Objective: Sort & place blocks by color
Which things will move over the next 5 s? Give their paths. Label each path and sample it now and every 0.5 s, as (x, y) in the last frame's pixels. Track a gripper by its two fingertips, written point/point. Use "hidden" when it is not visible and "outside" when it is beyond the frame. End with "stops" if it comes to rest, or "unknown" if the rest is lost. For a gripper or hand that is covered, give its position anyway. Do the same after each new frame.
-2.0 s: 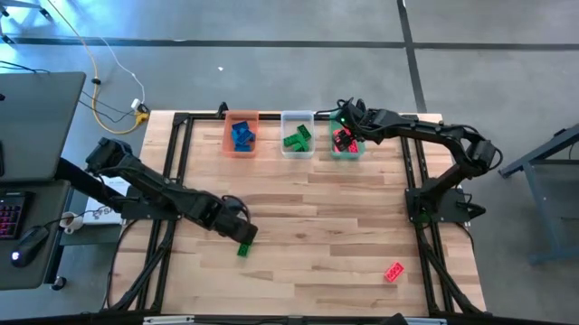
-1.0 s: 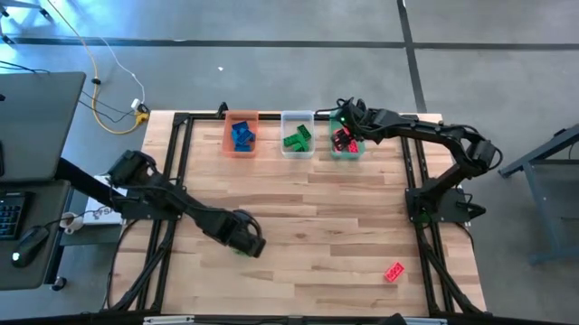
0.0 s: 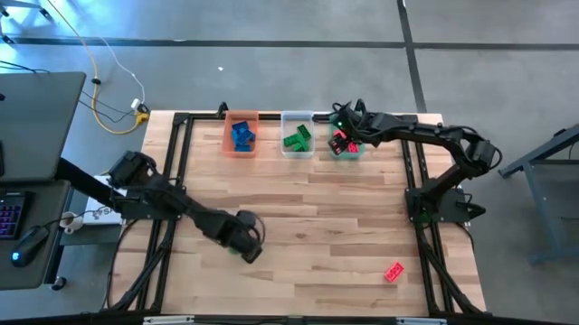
green block: (235, 246) hidden hidden hidden (291, 125) (293, 134) hidden hidden (292, 138) stops
robot's left gripper: (242, 239)/(245, 242) (267, 199)/(269, 202) (287, 158)/(289, 161) (295, 123)/(297, 126) (295, 119)/(298, 124) (296, 115)/(301, 123) (293, 138)/(296, 147) (299, 158)/(301, 168) (301, 176)/(304, 185) (301, 181)/(304, 191) (301, 182)/(304, 192)
robot's right gripper: (340, 138)/(352, 130) (336, 153)/(348, 143) (336, 181)/(347, 171) (336, 201)/(348, 191) (339, 213)/(350, 203) (342, 223)/(353, 213) (369, 259)/(374, 242) (388, 270)/(382, 251) (390, 275)/(381, 257) (396, 280)/(385, 264) (398, 279)/(387, 264)

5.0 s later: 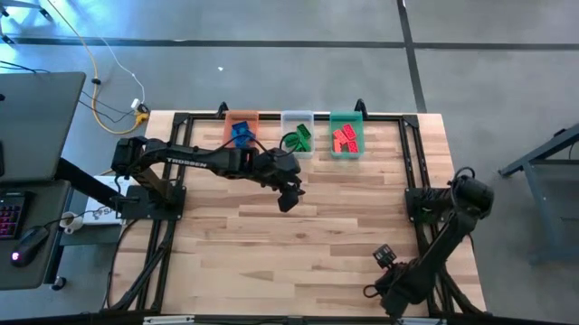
red block: hidden hidden hidden hidden hidden (344, 132) (345, 136) (345, 138) (346, 140) (347, 143) (347, 145)
robot's left gripper: (301, 182)/(304, 192) (298, 183)/(301, 193) (289, 171)/(291, 182) (267, 160)/(268, 172) (255, 166)/(256, 178) (245, 169)/(247, 180) (234, 171)/(237, 182) (230, 168)/(232, 179) (230, 170)/(232, 181) (236, 186)/(234, 197) (233, 194)/(231, 206)
robot's right gripper: (398, 279)/(387, 264) (396, 275)/(392, 269) (379, 265)/(377, 258) (346, 209)/(348, 202) (338, 157)/(342, 152) (342, 133)/(347, 130) (341, 140)/(348, 136) (342, 138)/(349, 134) (339, 136)/(348, 131) (331, 134)/(339, 127) (329, 145)/(336, 135)

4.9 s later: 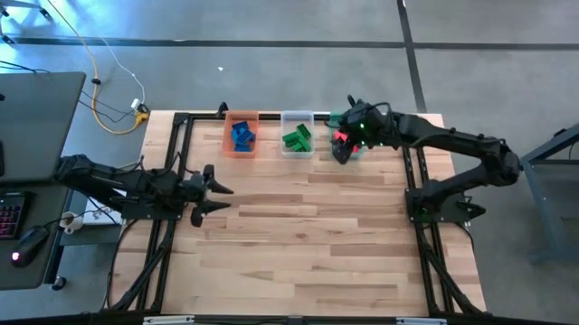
robot's right gripper: (331, 141)/(338, 132) (331, 165)/(337, 155) (345, 179)/(349, 169) (354, 184)/(357, 173) (358, 182)/(361, 171) stops

